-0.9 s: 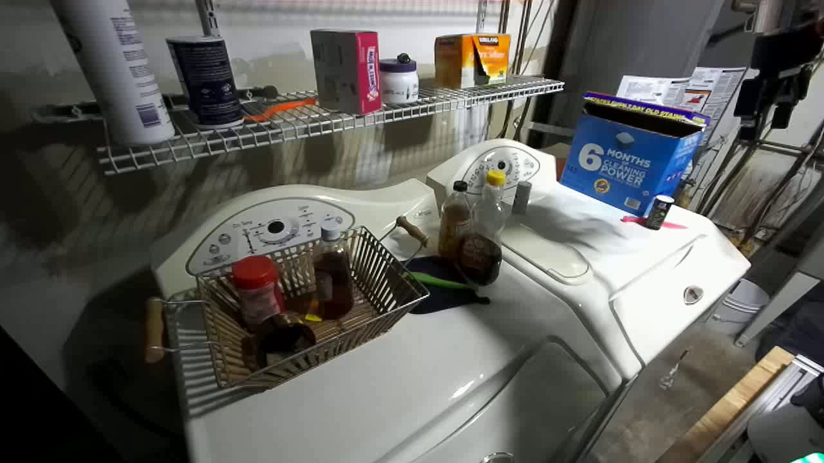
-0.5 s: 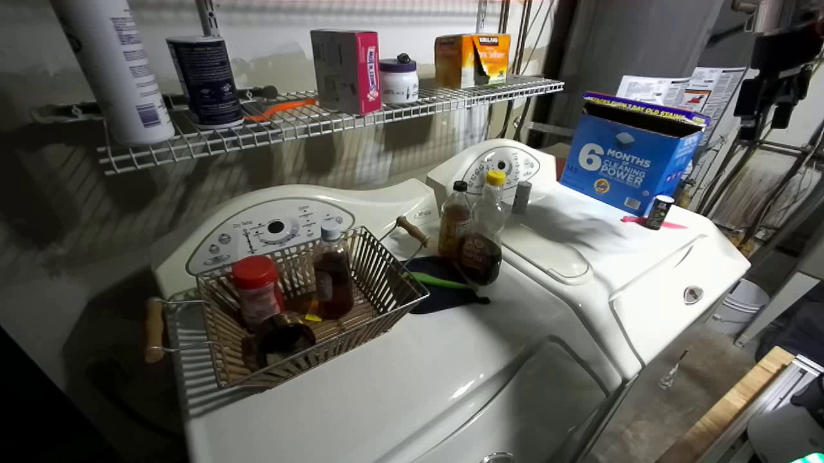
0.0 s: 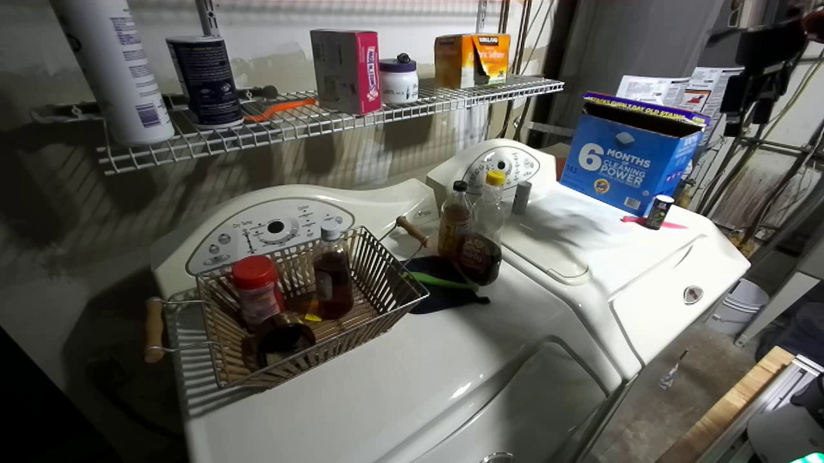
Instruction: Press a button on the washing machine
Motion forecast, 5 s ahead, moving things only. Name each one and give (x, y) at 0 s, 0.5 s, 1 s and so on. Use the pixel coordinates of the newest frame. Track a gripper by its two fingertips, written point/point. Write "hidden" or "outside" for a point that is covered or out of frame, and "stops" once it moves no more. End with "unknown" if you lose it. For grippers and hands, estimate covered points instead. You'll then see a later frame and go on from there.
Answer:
gripper: (762, 124)/(735, 136) (659, 114)/(641, 127) (586, 129)/(571, 136) (550, 145)/(541, 147) (521, 154)/(521, 154) (511, 157)/(511, 157) (510, 156)/(510, 156) (502, 164)/(501, 164) (497, 166)/(497, 166) stops

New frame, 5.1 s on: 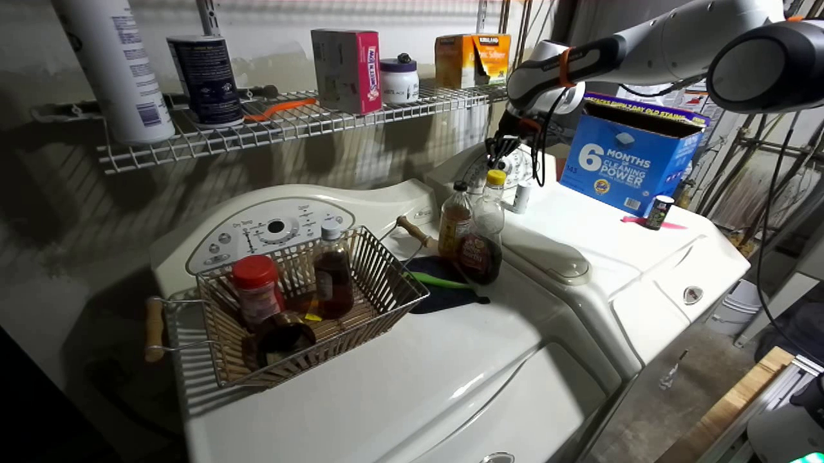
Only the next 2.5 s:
gripper: (492, 166)/(492, 166) (491, 167)/(490, 167) (491, 167)/(491, 167) (497, 163)/(496, 163) (521, 170)/(511, 172) (572, 161)/(553, 165)

